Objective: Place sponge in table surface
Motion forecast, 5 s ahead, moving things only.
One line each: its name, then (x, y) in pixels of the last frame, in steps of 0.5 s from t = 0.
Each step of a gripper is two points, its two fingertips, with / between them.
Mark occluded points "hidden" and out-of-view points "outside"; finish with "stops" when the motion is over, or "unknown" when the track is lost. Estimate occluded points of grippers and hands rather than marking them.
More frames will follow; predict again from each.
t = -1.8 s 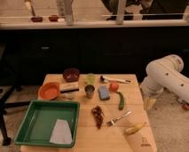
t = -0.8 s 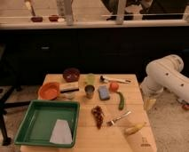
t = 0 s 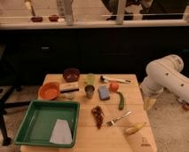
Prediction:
robot's right gripper: (145, 111)/(139, 89) (144, 111)/(139, 89) (128, 109)/(135, 89) (123, 110)/(138, 95) (122, 110)/(139, 97) (122, 110)/(139, 97) (113, 110)/(130, 97) (107, 108)/(123, 95) (100, 104)/(116, 93) (98, 103)/(115, 92) (98, 101)/(117, 93)

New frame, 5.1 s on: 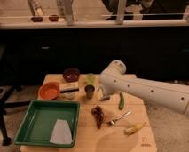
blue sponge: (104, 93) (104, 93) (104, 93) (104, 93) (104, 93) (104, 93) (104, 93) (104, 93) (105, 93) (108, 91) (112, 89)
robot's right gripper: (98, 100)/(116, 93) (95, 97)/(113, 91) (94, 96)/(111, 91) (95, 96)/(112, 92) (96, 94)/(113, 91) (96, 93)/(112, 90) (94, 93)/(110, 90) (99, 93)/(107, 92) (102, 92)/(103, 92) (103, 91)/(104, 90) (105, 89)/(106, 89)

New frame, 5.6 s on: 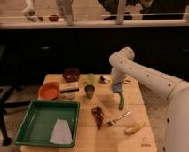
blue sponge: (117, 86) (117, 86) (117, 87) (117, 91) (118, 97) (115, 99) (111, 98) (111, 100) (110, 100) (109, 99) (108, 99)
robot's right gripper: (115, 85)/(116, 85) (115, 85)/(116, 85) (115, 85)/(116, 85) (116, 90)/(117, 89) (115, 94)/(116, 94) (114, 98)/(116, 98) (108, 96)/(109, 96) (108, 98)/(110, 98) (108, 99)/(109, 99) (106, 97)/(107, 97) (106, 97)/(107, 96)

